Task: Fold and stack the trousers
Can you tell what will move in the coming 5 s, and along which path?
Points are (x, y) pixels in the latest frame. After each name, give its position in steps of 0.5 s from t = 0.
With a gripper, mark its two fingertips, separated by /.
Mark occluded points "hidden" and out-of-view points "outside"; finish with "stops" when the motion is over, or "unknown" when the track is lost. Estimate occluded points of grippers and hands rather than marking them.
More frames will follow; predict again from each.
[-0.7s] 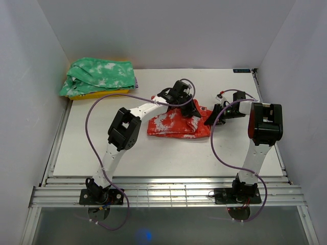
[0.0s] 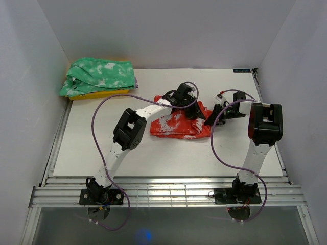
robot's left gripper: (205, 120)/(206, 119) (203, 123)/(210, 119) (199, 116)/(211, 113) (165, 94)/(178, 95) (140, 107)/(152, 104) (153, 114)/(158, 110) (154, 114)/(154, 114) (155, 116)/(155, 116) (152, 115)/(152, 115) (152, 116)/(152, 116) (149, 116)/(152, 113)
robot's right gripper: (204, 124)/(204, 124) (214, 121)/(219, 122) (212, 108)/(218, 110) (197, 106)/(205, 107) (198, 108)/(202, 109) (198, 107)/(200, 108) (204, 110)/(205, 110) (207, 112)/(210, 113) (210, 113)/(216, 117) (204, 128)/(204, 128) (208, 126)/(214, 128)

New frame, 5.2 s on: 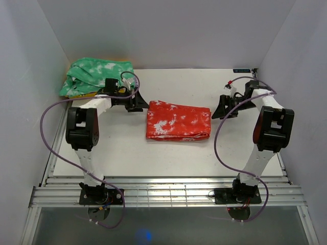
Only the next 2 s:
robot's left gripper: (143, 110)/(149, 107) (157, 121)/(160, 119) (157, 134)/(160, 129) (162, 102)/(165, 99) (161, 104)/(165, 101)
robot's right gripper: (212, 117)/(219, 118) (190, 118)/(192, 119) (198, 127)/(200, 132) (197, 107)/(200, 110) (195, 104)/(199, 107)

